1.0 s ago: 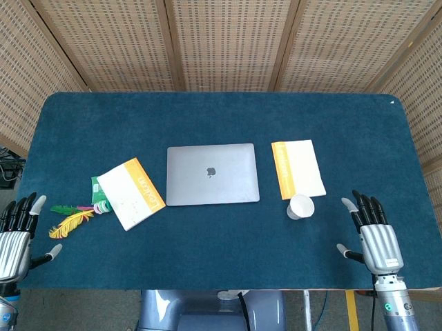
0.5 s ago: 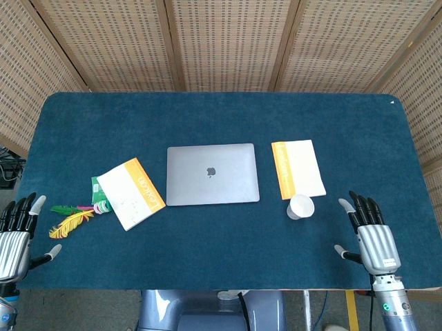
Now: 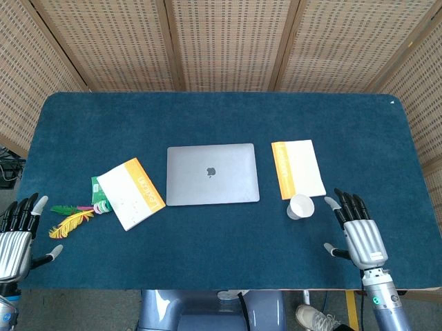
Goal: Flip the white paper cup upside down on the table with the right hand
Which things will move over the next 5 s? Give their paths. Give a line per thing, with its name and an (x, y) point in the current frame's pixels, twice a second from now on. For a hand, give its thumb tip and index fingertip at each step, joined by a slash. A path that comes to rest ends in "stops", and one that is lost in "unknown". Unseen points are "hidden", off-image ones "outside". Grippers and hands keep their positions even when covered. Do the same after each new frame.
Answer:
white paper cup: (300, 207) (300, 207) (300, 207) (300, 207) (298, 208) (287, 207) (279, 206) (284, 206) (288, 207) stops
left robot hand: (61, 247)/(46, 197) (64, 248)/(50, 199) (65, 248)/(53, 199) (67, 247)/(54, 199) (67, 247)/(55, 199) (67, 247)/(56, 199) (68, 247)/(57, 199) stops
right robot hand: (325, 245)/(326, 198) (312, 232)/(308, 191) (303, 223)/(298, 187) (300, 221)/(296, 190) (299, 221)/(297, 193) (288, 219)/(288, 193) (280, 216)/(283, 193) (288, 217)/(292, 193) (296, 221)/(299, 184) (284, 224)/(286, 187) (277, 221)/(278, 191)

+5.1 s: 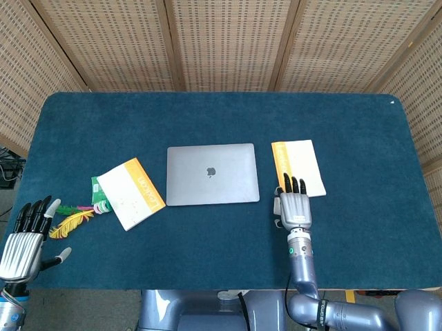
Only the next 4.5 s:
white paper cup: (289, 208) (289, 208) (290, 206) (283, 203) (280, 198) (297, 203) (305, 206) (309, 208) stops
left robot hand: (70, 249)/(59, 200) (70, 250)/(60, 201) (72, 250)/(62, 201) (72, 250)/(63, 201) (73, 250)/(64, 202) (74, 250)/(66, 202) (74, 250)/(66, 202) (73, 250)/(64, 202) (67, 248)/(56, 199) (62, 246)/(48, 197)
right robot hand: (276, 221)/(276, 192) (272, 217)/(272, 192) (277, 217)/(278, 194) (272, 213)/(275, 191) (273, 207)/(278, 185) (293, 212)/(295, 189) (302, 213)/(308, 191) (310, 216)/(320, 189) (324, 227)/(334, 189) (337, 235)/(345, 192)

